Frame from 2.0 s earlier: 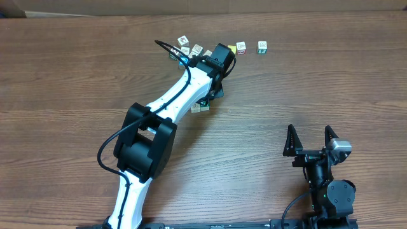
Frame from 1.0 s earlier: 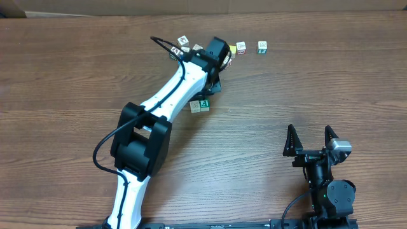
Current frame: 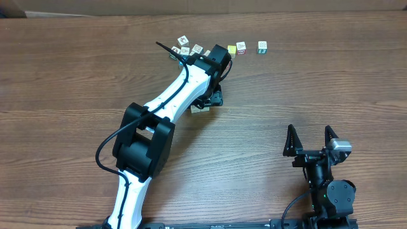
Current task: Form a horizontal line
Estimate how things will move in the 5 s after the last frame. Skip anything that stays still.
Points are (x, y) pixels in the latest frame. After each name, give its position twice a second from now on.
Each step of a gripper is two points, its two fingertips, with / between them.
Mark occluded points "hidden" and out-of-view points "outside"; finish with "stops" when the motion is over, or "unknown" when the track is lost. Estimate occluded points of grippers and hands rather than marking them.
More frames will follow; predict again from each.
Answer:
robot's left gripper: (190, 104)/(212, 102) (188, 106)/(210, 104) (189, 107)/(208, 105) (191, 106)/(207, 104) (192, 105)/(207, 105) (192, 106)/(209, 106) (190, 107)/(212, 106) (198, 81)/(205, 80) (189, 77)/(190, 77) (122, 89)/(148, 78) (114, 90)/(141, 77)

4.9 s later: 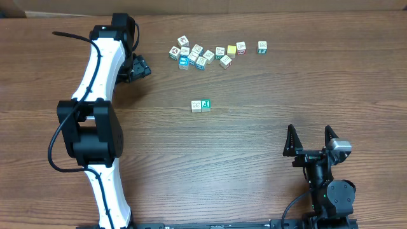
robot's right gripper: (292, 126)/(325, 126) (292, 126)/(325, 126) (286, 128)/(317, 125) (277, 86)/(309, 90) (245, 85)/(245, 85) (225, 92)/(225, 92) (212, 77)/(212, 77) (202, 86)/(202, 86) (207, 87)/(208, 87) (206, 91)/(206, 91) (207, 94)/(207, 94)

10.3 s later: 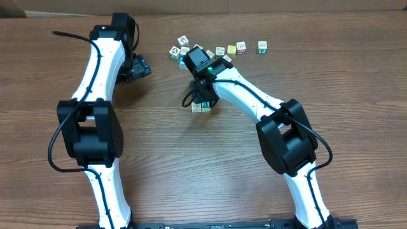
robot's right gripper: (206, 95)/(206, 95) (207, 95)/(207, 95) (207, 95)/(207, 95) (207, 95)/(207, 95) (207, 96)/(207, 96) (207, 94)/(207, 94) (216, 77)/(221, 77) (214, 64)/(229, 66) (220, 51)/(234, 56) (221, 55)/(234, 60) (223, 58)/(236, 63)

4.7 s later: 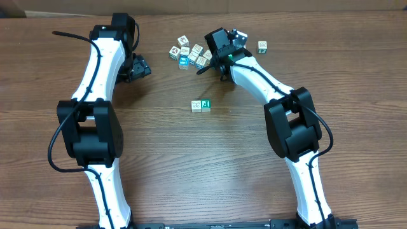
robot's right gripper: (221, 58)/(235, 64) (223, 58)/(236, 63) (226, 62)/(234, 65) (233, 75)/(238, 76) (227, 91)/(233, 93) (218, 97)/(238, 102) (227, 93)/(236, 94) (228, 96)/(235, 97) (223, 97)/(231, 99) (221, 98)/(228, 99) (217, 97)/(231, 100)

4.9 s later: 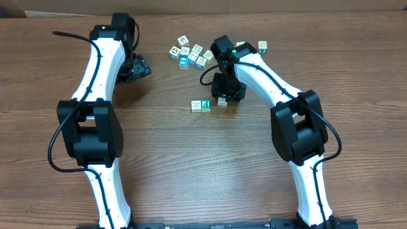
robot's right gripper: (218, 97)/(230, 99) (214, 91)/(233, 95) (218, 85)/(236, 89) (227, 85)/(243, 89) (243, 92)/(247, 93) (236, 96)/(236, 96) (229, 100)/(229, 100) (227, 100)/(227, 100) stops

